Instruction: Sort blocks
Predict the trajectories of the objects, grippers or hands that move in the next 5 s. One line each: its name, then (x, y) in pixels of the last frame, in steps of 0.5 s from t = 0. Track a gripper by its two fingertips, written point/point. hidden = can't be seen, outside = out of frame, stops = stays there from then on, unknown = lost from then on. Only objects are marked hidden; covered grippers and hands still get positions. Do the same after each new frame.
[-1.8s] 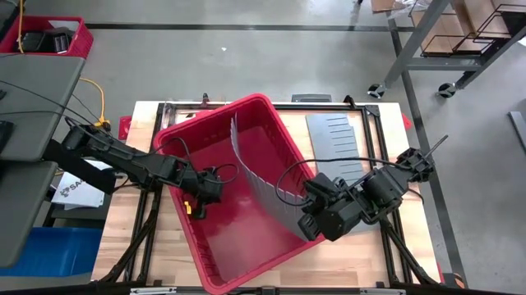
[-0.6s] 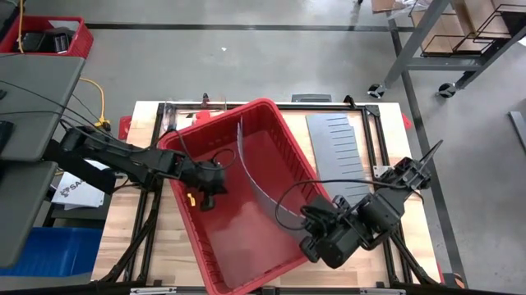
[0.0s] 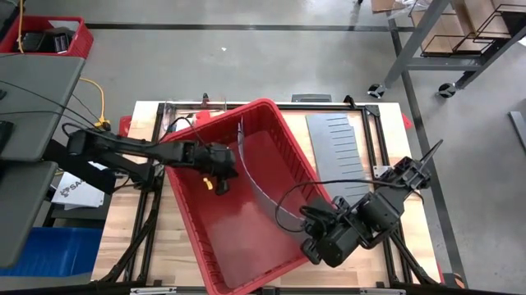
red plastic bin: (244, 197) (252, 195) (258, 194) (260, 193) (261, 193) (263, 193) (264, 194) (267, 196) (268, 197) (261, 196) (260, 197)
grey slotted divider sheet: (269, 197) (271, 196) (273, 195) (275, 194) (277, 193) (278, 193) (280, 194) (283, 196) (284, 197) (272, 195) (272, 197)
robot's left gripper: (238, 176)/(238, 176) (250, 174)/(250, 174) (259, 164)/(259, 164) (259, 163)/(259, 163) (262, 160)/(262, 160) (262, 158)/(262, 158) (244, 139)/(244, 139) (239, 138)/(239, 138) (235, 152)/(235, 152) (228, 150)/(228, 150) (227, 142)/(227, 142)
robot's right gripper: (308, 233)/(309, 231) (306, 239)/(310, 233) (296, 237)/(301, 231) (292, 230)/(297, 226) (291, 225)/(296, 221) (292, 217)/(292, 217) (297, 220)/(297, 220) (297, 220)/(297, 220) (298, 223)/(298, 223) (297, 220)/(297, 220) (292, 225)/(292, 225)

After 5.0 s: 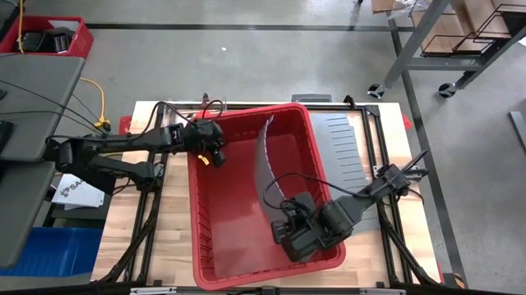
robot's left gripper: (227, 142)/(227, 142) (227, 141)/(227, 141) (227, 141)/(227, 141) (227, 141)/(227, 141) (229, 142)/(229, 142) (227, 124)/(227, 124) (212, 130)/(212, 130) (233, 141)/(233, 141) (259, 118)/(259, 123) (272, 93)/(276, 98) (261, 82)/(266, 86)
robot's right gripper: (292, 225)/(292, 225) (290, 231)/(290, 231) (283, 238)/(287, 238) (282, 236)/(291, 234) (289, 201)/(293, 200) (272, 184)/(272, 184) (279, 182)/(279, 182) (316, 151)/(320, 150) (342, 129)/(354, 131) (349, 136)/(359, 138) (339, 143)/(348, 144)

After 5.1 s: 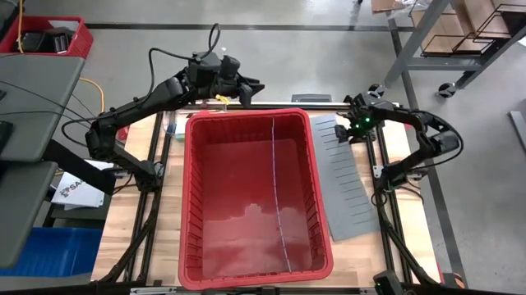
grey slotted divider sheet: (339, 176) (335, 180) (333, 180) (331, 180) (331, 180) (331, 180) (331, 180) (331, 181) (330, 183) (332, 183) (335, 183)
robot's left gripper: (259, 82)/(263, 87) (250, 76)/(255, 81) (250, 77)/(255, 82) (206, 110)/(211, 113) (186, 136)/(186, 136) (169, 118)/(169, 118) (176, 135)/(176, 135) (183, 130)/(183, 130) (182, 130)/(182, 130) (185, 130)/(185, 130) (188, 127)/(188, 127)
robot's right gripper: (337, 144)/(346, 145) (338, 147)/(346, 147) (333, 149)/(341, 148) (329, 151)/(337, 150) (329, 151)/(337, 150) (329, 151)/(337, 150) (329, 151)/(337, 150) (329, 152)/(337, 151) (329, 151)/(336, 150) (327, 150)/(332, 149) (328, 151)/(330, 151)

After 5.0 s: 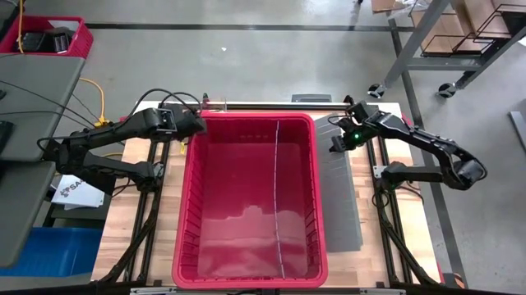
red plastic bin: (251, 200) (252, 200) (254, 201) (254, 201) (254, 201) (254, 201) (254, 201) (253, 201) (249, 201) (242, 202) (238, 204)
grey slotted divider sheet: (276, 198) (277, 199) (279, 200) (279, 200) (279, 200) (279, 200) (279, 200) (278, 200) (274, 199) (266, 198) (262, 197)
grey slotted divider sheet: (335, 183) (344, 163) (353, 143) (354, 133) (348, 141) (348, 142) (348, 144) (339, 139) (316, 115) (300, 104) (292, 108)
robot's left gripper: (188, 127)/(188, 127) (195, 117)/(196, 117) (220, 55)/(227, 61) (273, 60)/(272, 71) (293, 75)/(288, 83) (300, 93)/(295, 103) (298, 111)/(295, 117) (288, 110)/(288, 110) (256, 88)/(256, 88) (244, 92)/(244, 92) (238, 89)/(238, 89)
robot's right gripper: (328, 151)/(330, 151) (340, 135)/(340, 135) (353, 115)/(353, 115) (358, 115)/(358, 115) (350, 127)/(350, 127) (348, 128)/(348, 128) (344, 130)/(344, 130) (344, 128)/(344, 126) (357, 130)/(359, 121) (368, 129)/(372, 119) (353, 141)/(356, 133)

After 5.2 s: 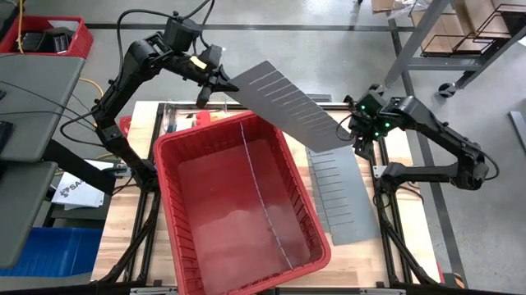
grey slotted divider sheet: (290, 108) (288, 107) (289, 106) (297, 95) (288, 85) (251, 88) (228, 97) (211, 101) (201, 126) (190, 151) (205, 170)
robot's left gripper: (238, 89)/(238, 89) (238, 88)/(238, 88) (238, 86)/(238, 86) (243, 70)/(243, 70) (225, 68)/(225, 68) (214, 83)/(214, 83) (206, 93)/(206, 93) (173, 89)/(173, 89) (149, 88)/(149, 88) (159, 105)/(159, 105) (209, 141)/(209, 141)
robot's right gripper: (352, 147)/(354, 139) (345, 144)/(347, 137) (342, 141)/(342, 141) (350, 136)/(350, 135) (358, 155)/(358, 155) (313, 198)/(313, 198) (296, 204)/(296, 204) (324, 167)/(324, 167) (320, 159)/(320, 158) (303, 173)/(305, 167) (305, 174)/(306, 169)

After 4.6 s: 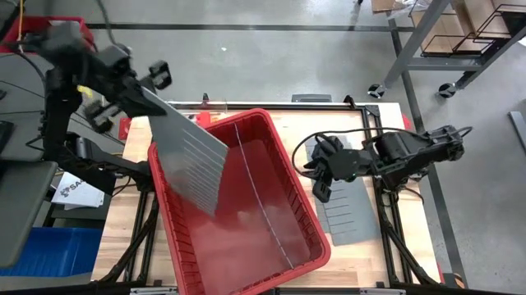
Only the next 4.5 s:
grey slotted divider sheet: (259, 197) (257, 198) (256, 198) (260, 198) (263, 197) (266, 197) (271, 196) (275, 196) stops
grey slotted divider sheet: (188, 156) (210, 173) (228, 188) (234, 191) (241, 194) (247, 195) (252, 193) (257, 191) stops
robot's left gripper: (170, 113)/(170, 113) (218, 151)/(218, 151) (242, 143)/(240, 148) (250, 120)/(243, 129) (220, 125)/(223, 132) (212, 139)/(212, 139) (226, 133)/(226, 133) (251, 128)/(251, 128) (221, 110)/(221, 110) (188, 119)/(188, 119)
robot's right gripper: (301, 174)/(303, 169) (308, 172)/(310, 167) (312, 193)/(313, 188) (318, 193)/(319, 187) (323, 189)/(324, 183) (319, 180)/(321, 175) stops

